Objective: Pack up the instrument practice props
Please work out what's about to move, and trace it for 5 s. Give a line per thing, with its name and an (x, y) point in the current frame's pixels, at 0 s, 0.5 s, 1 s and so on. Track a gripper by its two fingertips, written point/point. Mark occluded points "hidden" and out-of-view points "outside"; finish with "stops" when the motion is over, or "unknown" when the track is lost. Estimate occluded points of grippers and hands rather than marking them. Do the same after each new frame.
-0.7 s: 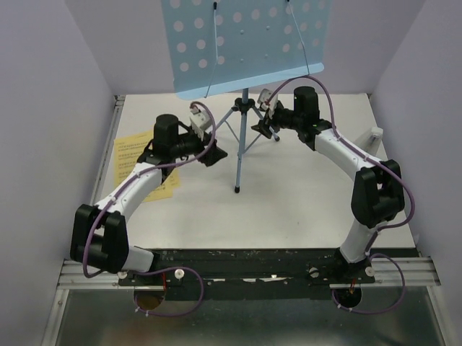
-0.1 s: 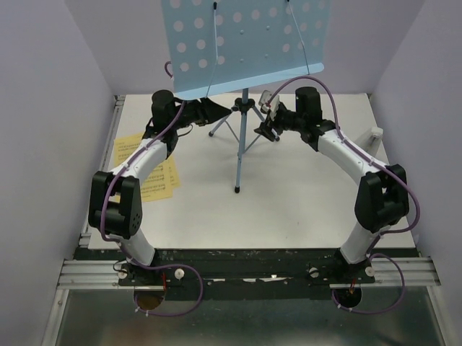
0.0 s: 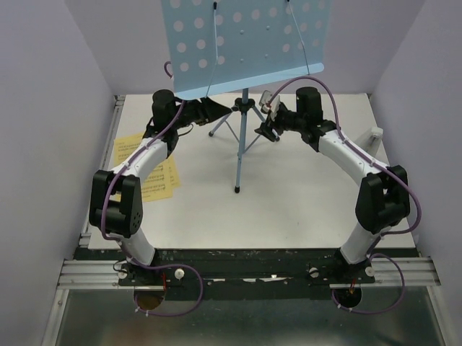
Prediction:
light blue music stand: (245, 76) (245, 76) (245, 76) (245, 76) (245, 75) (245, 74) (247, 73) (248, 73) (247, 67) (250, 76) (251, 96)
robot's left gripper: (223, 111)/(230, 109) (222, 106)/(230, 102) (229, 111)/(237, 108) (217, 133)/(227, 134) (224, 173)/(231, 185) (234, 168)/(239, 182) (238, 164)/(245, 178) (246, 162)/(247, 165) (243, 162)/(245, 164) (240, 181)/(242, 184) (246, 192)/(248, 195)
robot's right gripper: (254, 131)/(261, 113) (255, 133)/(262, 114) (256, 135)/(262, 117) (256, 135)/(264, 115) (243, 117)/(256, 95) (232, 96)/(248, 82) (236, 80)/(239, 78) (242, 80)/(246, 78) (238, 61)/(243, 58) (245, 77)/(250, 76) (247, 98)/(252, 98)

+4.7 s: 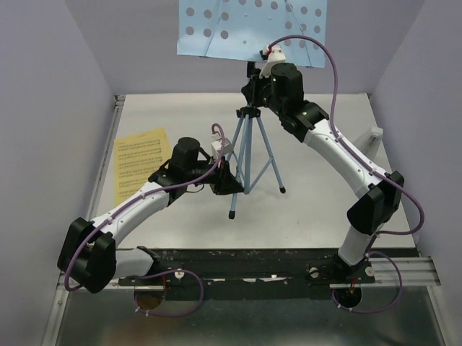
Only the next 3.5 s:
light blue music stand: (251, 81) (251, 104) (252, 127) (252, 147) (254, 148) (256, 148) stops
robot's left gripper: (243, 187)/(245, 190) (249, 193)/(250, 195) (249, 201)/(250, 203) (243, 208)/(246, 210) (239, 207)/(243, 210) (246, 171)/(257, 185) (213, 161)/(229, 172) (210, 164)/(226, 176)
robot's right gripper: (245, 89)/(249, 88) (250, 102)/(254, 102) (251, 124)/(255, 124) (246, 151)/(250, 152) (236, 157)/(255, 154) (246, 163)/(265, 159) (244, 177)/(263, 173) (247, 179)/(262, 176)

